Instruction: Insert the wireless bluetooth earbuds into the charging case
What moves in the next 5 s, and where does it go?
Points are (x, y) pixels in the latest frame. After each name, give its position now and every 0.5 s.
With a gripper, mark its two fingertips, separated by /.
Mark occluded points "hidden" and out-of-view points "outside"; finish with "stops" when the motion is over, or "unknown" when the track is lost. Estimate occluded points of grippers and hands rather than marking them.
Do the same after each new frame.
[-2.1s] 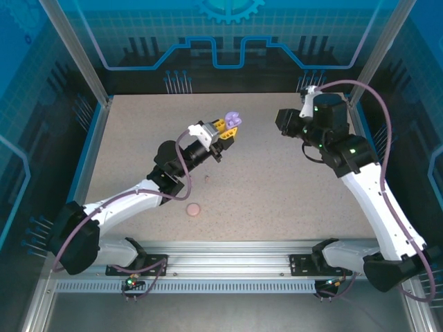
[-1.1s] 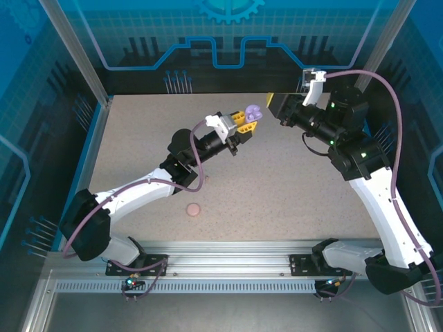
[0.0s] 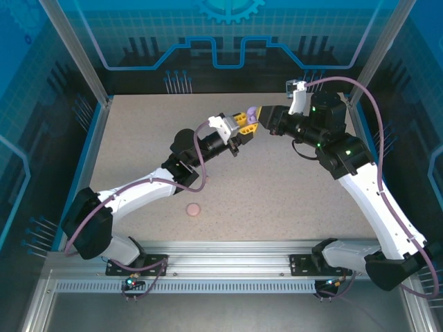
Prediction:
purple charging case: (254, 115) (254, 115) (254, 116) (254, 119) (254, 125) (255, 128) (261, 133) (266, 137) hidden (271, 151) hidden
robot's left gripper: (253, 118)/(256, 123) (253, 119)/(257, 124) (253, 119)/(257, 124) (253, 123)/(256, 128) (251, 126)/(255, 131) (255, 130)/(258, 135) (256, 129)/(260, 131) (267, 148)/(271, 147) (266, 155)/(275, 153) (250, 153)/(264, 150) (195, 127)/(216, 118)
robot's right gripper: (258, 110)/(262, 110) (256, 113)/(261, 113) (258, 107)/(270, 106) (259, 88)/(273, 89) (248, 105)/(260, 105) (256, 121)/(266, 119) (280, 130)/(294, 134) (279, 156)/(293, 161) (280, 155)/(295, 160) (281, 155)/(298, 160) (242, 181)/(260, 181)

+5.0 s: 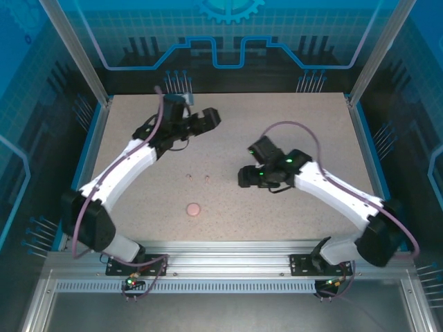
pink charging case: (193, 210) (193, 210) (193, 210) (193, 210) (192, 210) (217, 193) (240, 179) (244, 172) (246, 166) stops
robot's left gripper: (196, 126)/(217, 118) (139, 145)/(152, 126) (139, 147)/(150, 127) (139, 147)/(150, 127) (140, 148)/(150, 128) (147, 151)/(157, 132) (182, 162)/(196, 149) (213, 170)/(227, 162) (224, 175)/(235, 168) (236, 170)/(244, 165) (238, 169)/(245, 165)
robot's right gripper: (243, 180)/(261, 180) (193, 192)/(213, 191) (184, 203)/(202, 203) (186, 209)/(203, 208) (188, 209)/(200, 209) (204, 197)/(215, 198) (236, 177)/(246, 181) (243, 168)/(251, 174) (242, 161)/(249, 168) stops

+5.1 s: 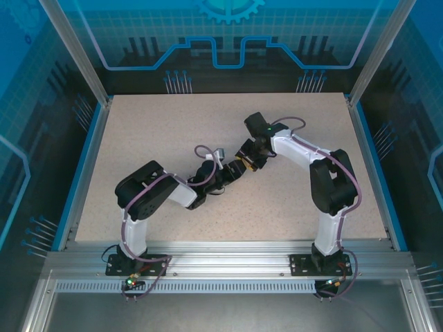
pink charging case: (244, 164) (244, 164) (243, 164) (241, 160) (239, 156) (237, 152) (237, 149) stops
robot's left gripper: (239, 168)/(245, 164) (242, 165)/(245, 163) (243, 166)/(245, 164) (233, 149)/(235, 148) (235, 155)/(236, 154) (235, 155)/(236, 154) (235, 150)/(237, 150) (236, 148)/(237, 148) (236, 148)/(237, 147) (236, 147)/(237, 146) (232, 147)/(239, 145)
robot's right gripper: (240, 159)/(248, 166) (240, 158)/(248, 165) (243, 144)/(255, 156) (256, 140)/(267, 147) (240, 149)/(250, 150) (246, 149)/(256, 151) (251, 147)/(259, 149) (243, 150)/(249, 151) (242, 148)/(246, 149) (240, 146)/(241, 146) (245, 143)/(245, 143)

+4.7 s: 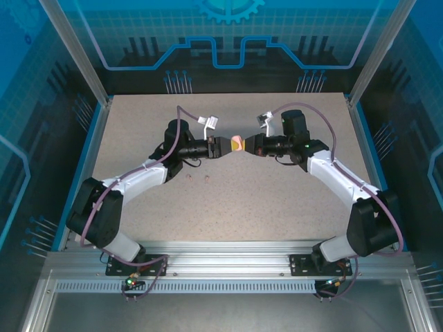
pink charging case: (237, 143) (238, 147) (240, 150) (240, 152) (235, 150) (230, 148) (216, 141) (188, 125) (170, 116) stops
robot's left gripper: (235, 147)/(238, 146) (226, 135)/(234, 134) (228, 142)/(233, 141) (235, 155)/(240, 154) (239, 160)/(242, 159) (240, 159)/(241, 158) (211, 141)/(213, 141) (186, 126)/(189, 127) (173, 119)/(176, 119) stops
robot's right gripper: (241, 146)/(241, 146) (250, 145)/(250, 145) (251, 148)/(251, 148) (247, 152)/(247, 152) (245, 152)/(245, 152) (245, 152)/(248, 150) (249, 143)/(261, 141) (224, 174)/(239, 171) (203, 176)/(216, 173) (203, 179)/(213, 176) (203, 179)/(211, 177)

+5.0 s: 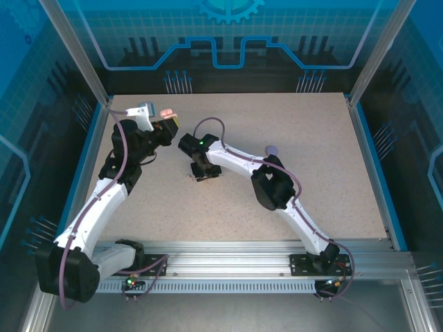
pink charging case: (168, 116) (168, 116) (168, 116) (168, 116) (169, 115) (172, 118) (185, 127) (213, 138) (232, 120) (238, 116) (239, 115)
pink earbud: (207, 178) (207, 178) (207, 179) (207, 180) (208, 180) (208, 180) hidden hidden hidden (246, 114) (245, 115)
robot's left gripper: (172, 120)/(175, 119) (172, 120)/(175, 119) (172, 120)/(175, 119) (172, 119)/(175, 119) (172, 119)/(175, 118) (174, 118)/(177, 118) (190, 134)/(194, 135) (215, 141)/(218, 144) (233, 123)/(237, 127) (240, 118)/(244, 123) (241, 117)/(245, 121)
robot's right gripper: (203, 179)/(211, 177) (203, 178)/(210, 177) (203, 178)/(210, 177) (203, 179)/(209, 178) (204, 179)/(207, 178) (212, 177)/(214, 177) (236, 153)/(238, 153) (251, 113)/(253, 114) (259, 99)/(261, 99) (252, 104)/(254, 104) (250, 109)/(251, 108)

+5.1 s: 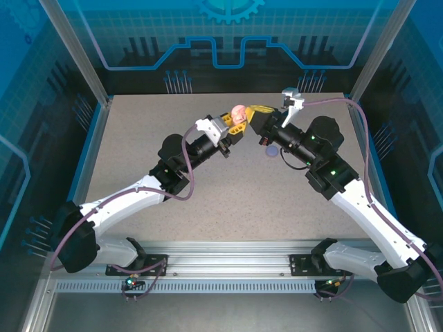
pink charging case: (239, 115) (240, 116) (241, 117) (241, 117) (241, 118) (241, 119) (239, 121) (212, 111) (184, 104) (165, 103) (161, 102)
pink earbud: (245, 115) (245, 116) (246, 117) (245, 118) (245, 120) (244, 120) (244, 121) (218, 110) (189, 103) (170, 100) (165, 100)
robot's left gripper: (241, 117)/(245, 121) (242, 119)/(246, 123) (243, 119)/(246, 124) (243, 119)/(247, 124) (242, 120)/(246, 124) (242, 120)/(246, 124) (240, 123)/(244, 127) (222, 115)/(227, 119) (181, 107)/(186, 109) (166, 105)/(171, 106) (164, 105)/(169, 106)
robot's right gripper: (250, 109)/(251, 108) (247, 109)/(248, 109) (252, 109)/(252, 109) (251, 112)/(251, 112) (249, 113)/(250, 113) (244, 120)/(254, 116) (251, 109)/(267, 103) (256, 121)/(273, 122) (211, 162)/(226, 161) (185, 173)/(195, 169) (186, 181)/(195, 176)

